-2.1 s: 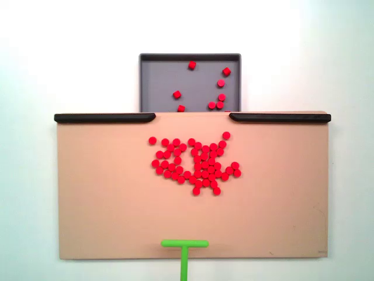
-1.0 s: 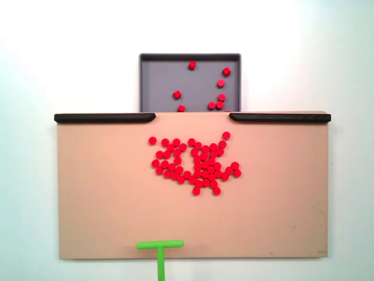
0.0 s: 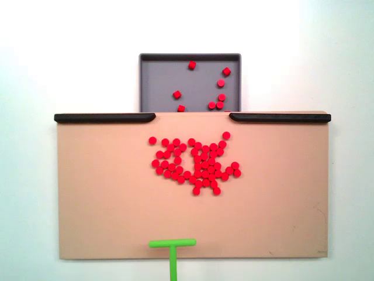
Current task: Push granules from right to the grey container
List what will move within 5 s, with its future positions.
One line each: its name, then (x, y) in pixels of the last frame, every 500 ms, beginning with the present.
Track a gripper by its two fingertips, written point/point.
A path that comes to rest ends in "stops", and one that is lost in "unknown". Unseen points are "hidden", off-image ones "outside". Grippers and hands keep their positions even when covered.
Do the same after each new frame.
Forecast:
green T-shaped pusher: (173, 270) (195, 269) (250, 239) (271, 214) (282, 192) (290, 173) (285, 167) (280, 162) (274, 159) (268, 156) (260, 153)
robot gripper: outside outside (271, 262)/(290, 251) (283, 240)/(299, 227) (300, 214)/(310, 197) (312, 191)/(318, 172) (307, 186)/(313, 166) (302, 180)/(308, 160) (297, 176)/(302, 156) (290, 173)/(295, 153) (283, 169)/(288, 149)

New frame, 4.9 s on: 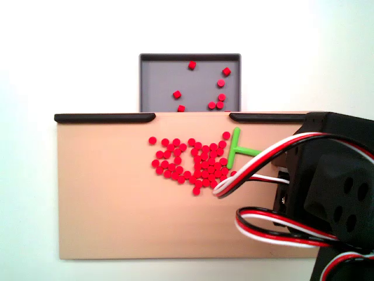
green T-shaped pusher: (261, 154) (257, 152) (253, 149) (252, 147) (246, 144) (241, 140) (235, 134) (227, 122) (217, 105) (202, 224) (197, 267)
robot gripper: (284, 170)/(289, 150) (279, 167)/(283, 148) (274, 166)/(279, 146) (272, 166)/(278, 146) (265, 165)/(272, 145) (258, 163)/(267, 144) (250, 159)/(262, 142) (234, 150)/(251, 138) (212, 137)/(235, 132) (190, 253)/(214, 253) outside

